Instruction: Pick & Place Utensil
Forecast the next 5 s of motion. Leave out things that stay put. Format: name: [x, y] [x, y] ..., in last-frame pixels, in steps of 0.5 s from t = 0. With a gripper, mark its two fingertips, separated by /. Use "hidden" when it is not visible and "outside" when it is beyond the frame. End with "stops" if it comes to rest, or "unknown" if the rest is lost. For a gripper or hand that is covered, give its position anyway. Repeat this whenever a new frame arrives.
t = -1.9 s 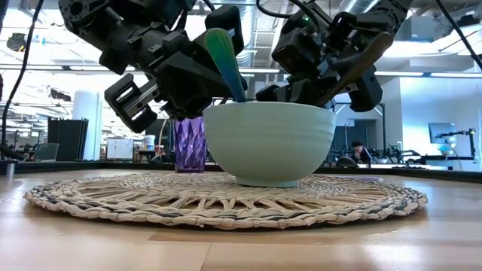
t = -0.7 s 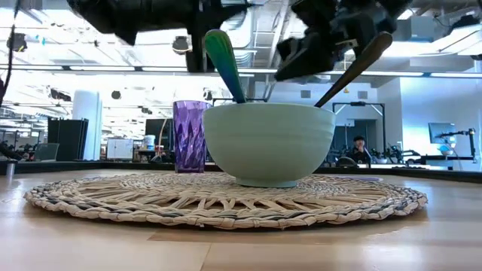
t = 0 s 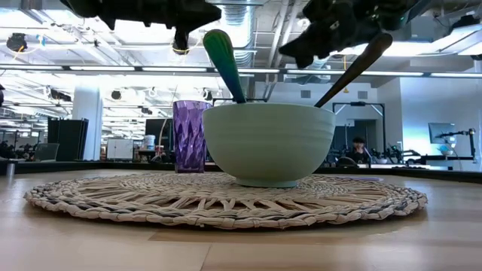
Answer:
purple faceted cup: [190, 136] [190, 136] [190, 136] [190, 136] [193, 122] [186, 112] [161, 120] [171, 120] [175, 118] [178, 120] [181, 121]
robot's left gripper: [219, 13]/[219, 10] [221, 3]/[221, 0] [192, 66]/[192, 65] [195, 101]/[196, 102] [195, 107]/[195, 107] [186, 67]/[185, 66] [167, 76]/[166, 75] [181, 73]/[180, 70] [183, 67]/[183, 66] [189, 75]/[189, 75] [188, 76]/[188, 74]
robot's right gripper: [279, 48]/[279, 48] [275, 52]/[275, 52] [275, 47]/[275, 47] [275, 47]/[275, 47] [275, 48]/[275, 48] [275, 47]/[275, 47] [275, 47]/[275, 47] [274, 44]/[274, 44] [273, 44]/[273, 44] [271, 38]/[271, 38] [270, 34]/[270, 34]

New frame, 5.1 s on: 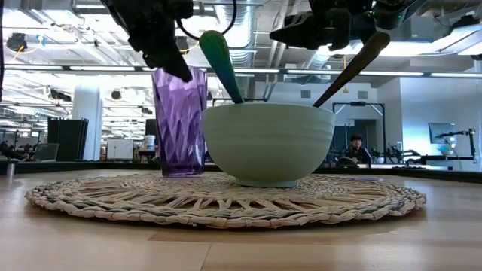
purple straw: [348, 178] [348, 178] [348, 178] [348, 178] [347, 178] [343, 177] [340, 177] [304, 109] [266, 40] [230, 6] [196, 9]
robot's left gripper: [189, 79]/[189, 77] [201, 70]/[201, 66] [205, 25]/[205, 21] [198, 11]/[198, 10] [202, 17]/[202, 16] [202, 17]/[202, 17] [202, 17]/[202, 17] [202, 17]/[202, 17] [190, 6]/[190, 6] [175, 31]/[175, 31] [172, 42]/[172, 42]
robot's right gripper: [270, 34]/[270, 34] [270, 34]/[270, 34] [270, 35]/[270, 35] [287, 100]/[287, 101] [294, 159]/[295, 159] [285, 177]/[287, 177] [286, 175]/[286, 175] [262, 114]/[262, 114] [254, 14]/[254, 14] outside outside

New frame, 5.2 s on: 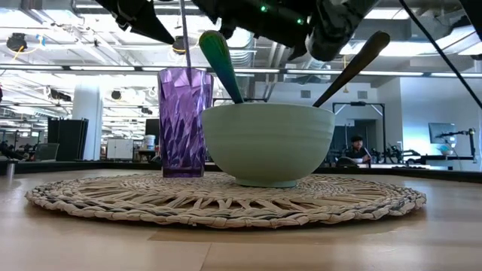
purple straw: [184, 14] [175, 59] [163, 86] stops
robot's left gripper: [172, 42]/[172, 42] [172, 42]/[172, 42] [172, 42]/[172, 42] [156, 1]/[156, 1] outside [98, 4]/[98, 3] [103, 16]/[102, 16] [105, 28]/[104, 28] stops
robot's right gripper: outside [174, 13]/[176, 17] [190, 1]/[192, 6] outside [324, 13]/[324, 13] [351, 30]/[351, 30] [368, 40]/[368, 40] [371, 55]/[371, 55] stops

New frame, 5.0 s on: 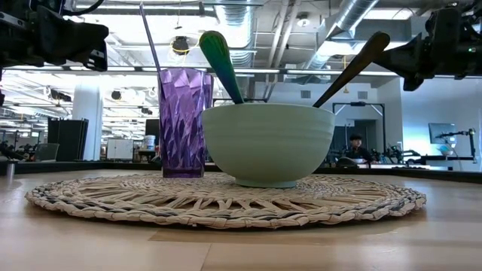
robot's left gripper: [106, 32]/[106, 31] [106, 31]/[106, 31] [106, 31]/[106, 31] [106, 31]/[106, 31] [106, 31]/[106, 31] [106, 31]/[106, 31] [108, 41]/[108, 41] [110, 62]/[110, 62] [112, 62]/[112, 62] [112, 59]/[112, 58] [110, 29]/[109, 29]

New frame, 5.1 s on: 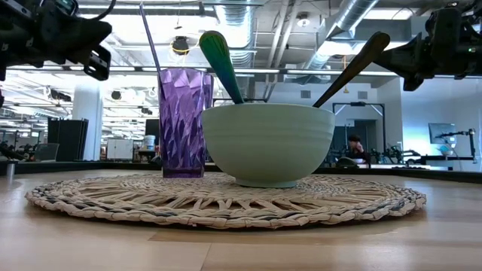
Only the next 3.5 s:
robot's left gripper: [110, 29]/[109, 29] [110, 9]/[110, 9] [109, 5]/[109, 5] [114, 10]/[114, 9] stops

